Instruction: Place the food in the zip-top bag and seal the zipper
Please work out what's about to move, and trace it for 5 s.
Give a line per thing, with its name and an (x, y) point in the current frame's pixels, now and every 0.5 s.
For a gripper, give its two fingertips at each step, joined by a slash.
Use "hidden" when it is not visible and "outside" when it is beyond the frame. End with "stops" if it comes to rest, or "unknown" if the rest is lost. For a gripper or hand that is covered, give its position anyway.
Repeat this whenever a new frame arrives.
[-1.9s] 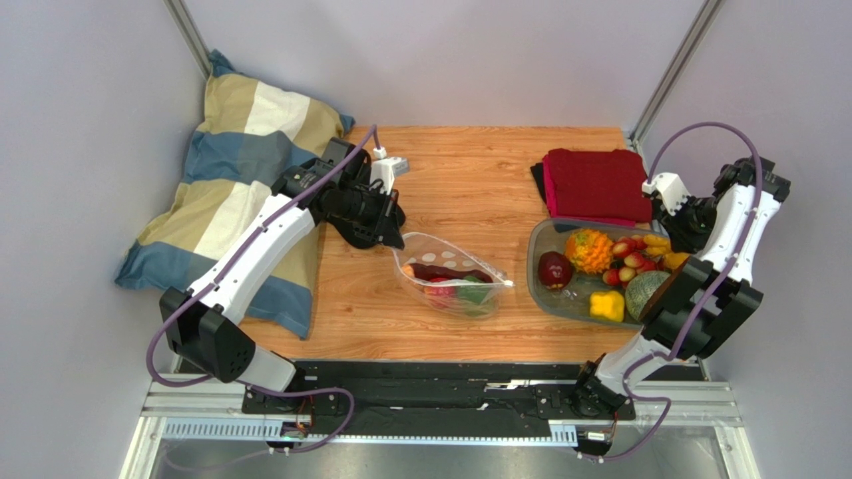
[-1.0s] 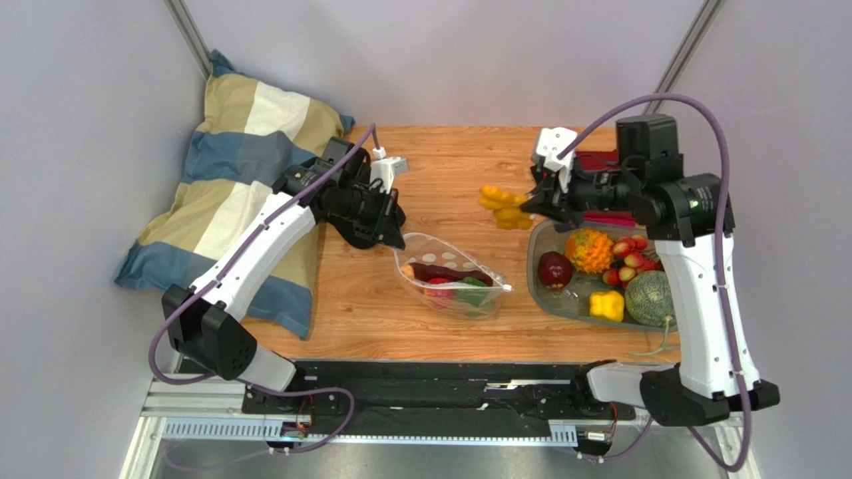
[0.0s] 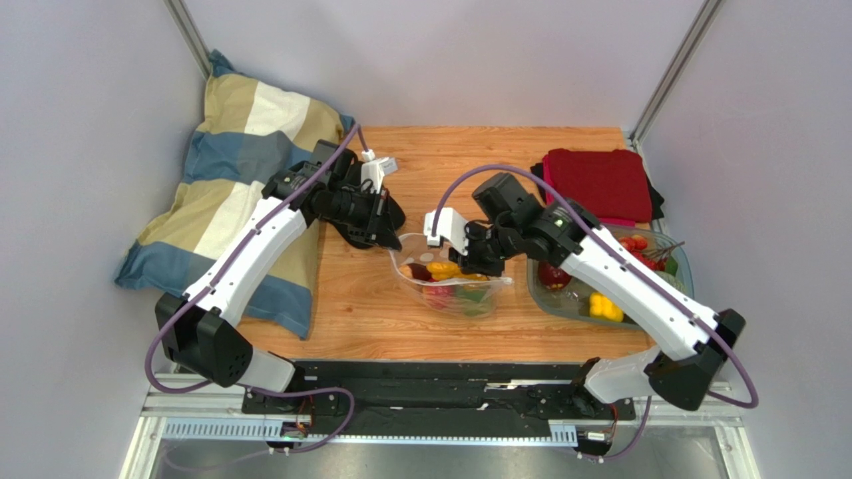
yellow bell pepper: (607, 306) (607, 306) (607, 306) (607, 306) (607, 306) (607, 306) (607, 306) (607, 306) (607, 307) (594, 257) (568, 231)
robot's right gripper: (464, 271)/(465, 266) (494, 256)/(503, 214) (568, 245)/(585, 218) (629, 252)/(650, 228) (607, 266)/(620, 236) (605, 321)/(608, 289) (605, 320)/(608, 292) (604, 311)/(608, 288) (599, 306)/(602, 295) (596, 251)/(600, 239) (575, 234)/(580, 221)

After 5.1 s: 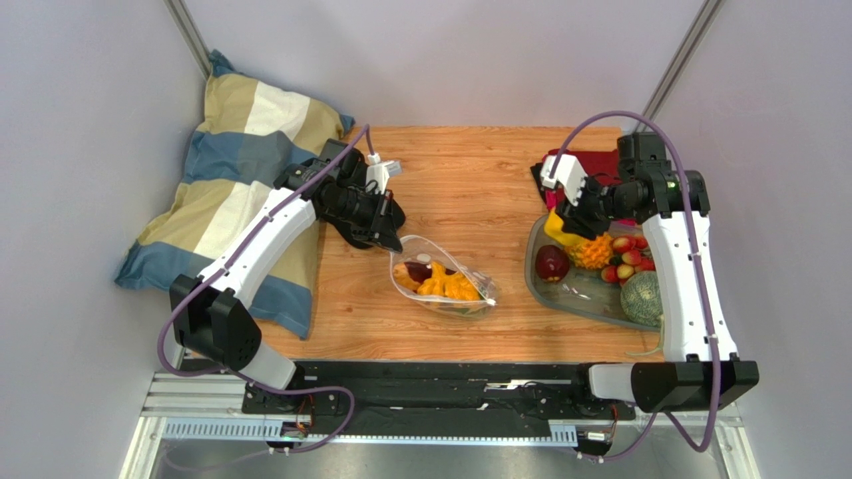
orange ginger root: (447, 285) (446, 287) (449, 289) (446, 285) (447, 280) (450, 280) (450, 281) (450, 282) (454, 292) (455, 299) (456, 304)
yellow bell pepper: (564, 228) (474, 226) (427, 275) (422, 274) (425, 275) (424, 276) (423, 277) (423, 279) (423, 288) (423, 295) (423, 300)
green vegetable: (465, 301) (463, 301) (463, 301) (465, 298) (466, 294) (467, 294) (467, 294) (469, 298) (474, 303) (478, 309) (479, 313)
robot's left gripper: (402, 250)/(402, 250) (402, 250)/(402, 250) (400, 248)/(400, 248) (395, 241)/(395, 241) (393, 247)/(393, 247) (392, 247)/(392, 247) (391, 250)/(391, 250) (391, 250)/(391, 250) (369, 228)/(387, 239) (429, 245)/(430, 271) (472, 269)/(471, 289)
robot's right gripper: (565, 228)/(570, 215) (485, 234)/(487, 218) (433, 276)/(435, 261) (427, 283)/(429, 268) (452, 283)/(458, 240) (485, 320)/(487, 284) (479, 304)/(482, 277) (480, 290)/(481, 286) (480, 290)/(480, 290) stops

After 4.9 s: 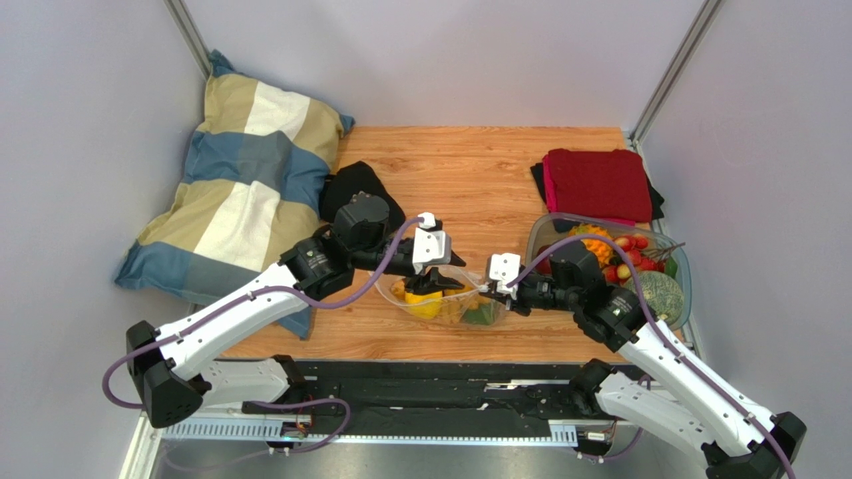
clear zip-top bag: (439, 293) (443, 296) (444, 298) (445, 303) (446, 309) (446, 307) (446, 306) (458, 306) (456, 303) (451, 304) (446, 311)
orange ginger root: (455, 303) (457, 307) (459, 308) (464, 312) (467, 315) (466, 312) (467, 311) (474, 305) (476, 301) (472, 302) (471, 307)
yellow bell pepper: (423, 299) (423, 302) (424, 304) (430, 313) (434, 320) (435, 317) (436, 317) (435, 312) (436, 307) (434, 308) (432, 313)
bright red fruit: hidden hidden hidden hidden hidden hidden hidden hidden (459, 323) (455, 324) (453, 341)
long orange carrot: (422, 305) (423, 307) (424, 308) (429, 317) (432, 322) (433, 321) (433, 321) (437, 318) (434, 319) (430, 320) (424, 338)
robot's left gripper: (466, 267)/(465, 287) (489, 277)/(488, 294) (491, 282)/(491, 291) (485, 289)/(485, 291) (465, 292)/(465, 295) (469, 287)/(469, 289) (472, 288)/(472, 290) (448, 292)/(448, 294) (404, 291)/(404, 292) (380, 294)/(380, 295) (376, 305)/(377, 307)
robot's right gripper: (479, 294)/(479, 293) (478, 294)/(478, 293) (479, 293)/(479, 293) (481, 292)/(481, 292) (484, 293)/(484, 293) (479, 297)/(481, 279) (478, 288)/(478, 288) (498, 277)/(498, 277) (515, 269)/(515, 268) (516, 274)/(516, 273) (510, 281)/(510, 281)

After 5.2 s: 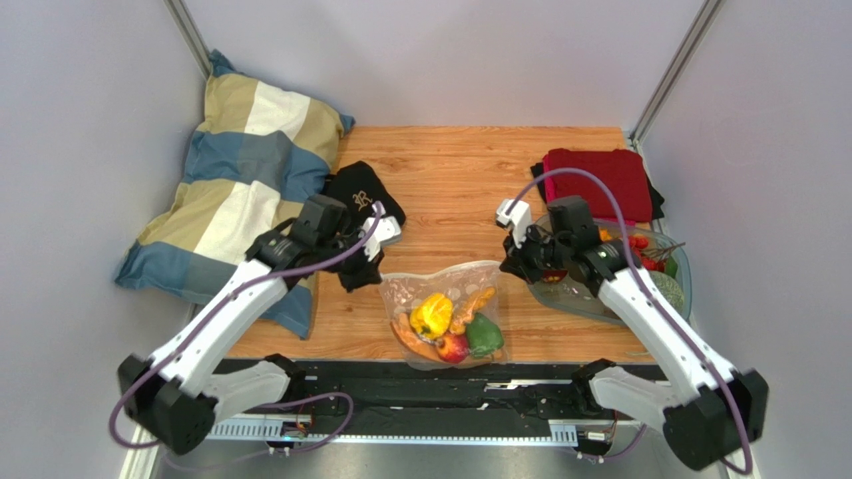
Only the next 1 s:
clear zip-top bag: (445, 314) (442, 278) (439, 279)
orange ginger root: (470, 309) (463, 270) (461, 263)
yellow bell pepper: (431, 315) (426, 268) (426, 259)
green vegetable: (483, 334) (465, 300) (462, 291)
bright red fruit: (453, 347) (435, 294) (433, 283)
long orange carrot: (422, 345) (429, 309) (427, 303)
dark purple sweet potato: (442, 331) (438, 286) (434, 283)
robot's left gripper: (380, 279)/(381, 280) (393, 226)/(396, 229) (367, 190)/(392, 212)
robot's right gripper: (501, 268)/(501, 267) (496, 238)/(499, 234) (507, 206)/(538, 183)

